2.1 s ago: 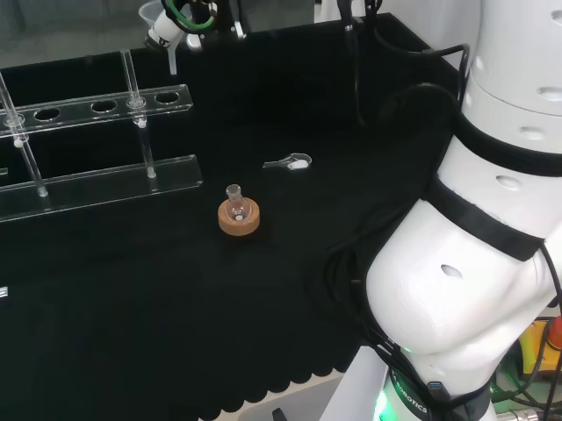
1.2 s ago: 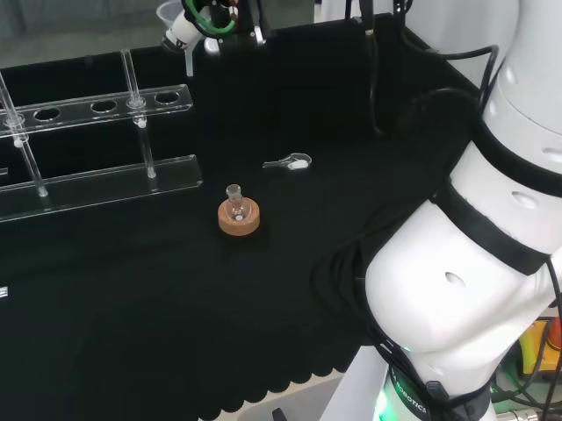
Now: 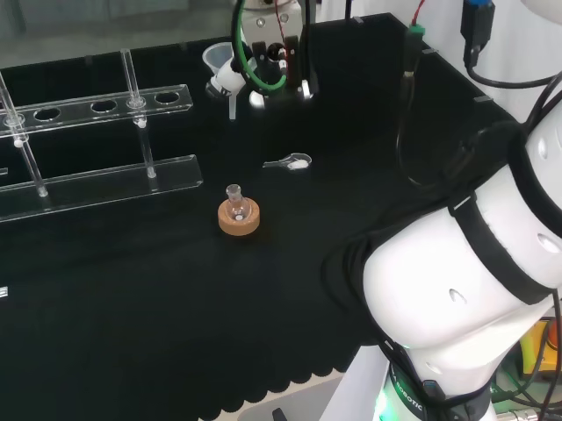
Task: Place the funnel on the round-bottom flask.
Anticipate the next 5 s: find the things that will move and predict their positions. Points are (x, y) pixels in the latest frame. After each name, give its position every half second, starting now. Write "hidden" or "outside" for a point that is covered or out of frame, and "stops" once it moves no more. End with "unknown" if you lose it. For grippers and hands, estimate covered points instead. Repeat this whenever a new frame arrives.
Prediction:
translucent plastic funnel: (226, 77) (227, 96) (223, 120) (223, 136) (227, 143) (231, 146) (232, 151) (233, 149) (235, 146) (230, 149) (225, 154)
robot's hand: (229, 83) (229, 103) (225, 125) (225, 138) (229, 148) (234, 149) (233, 155) (234, 161) (238, 152) (229, 148) (227, 158)

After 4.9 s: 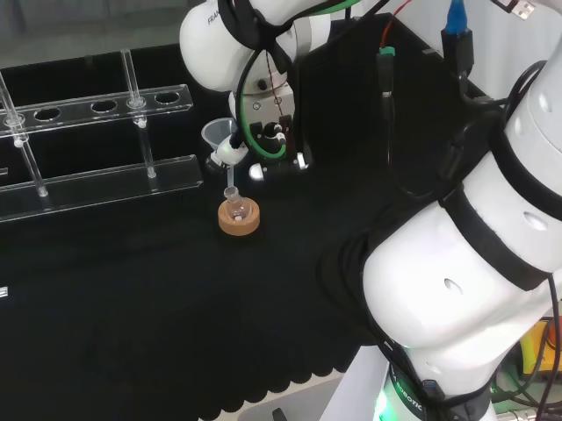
translucent plastic funnel: (225, 153) (226, 157) (228, 156) (230, 158) (230, 166) (234, 171) (232, 175) (217, 178) (224, 179) (232, 177) (233, 177)
robot's hand: (227, 157) (226, 162) (227, 162) (232, 161) (231, 171) (236, 175) (231, 180) (210, 185) (232, 182) (236, 186) (238, 188)

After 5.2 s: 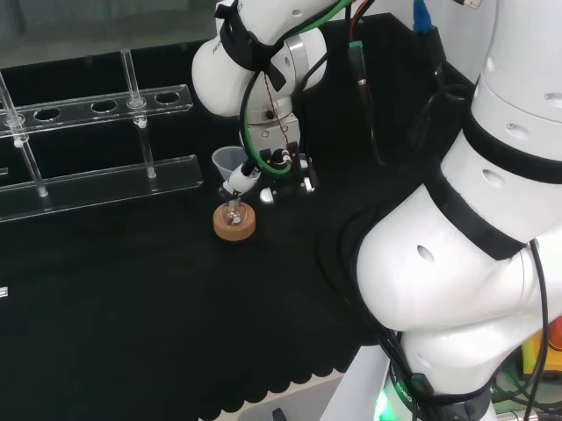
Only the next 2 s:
robot's hand: (239, 190) (233, 186) (230, 176) (216, 159) (214, 143)

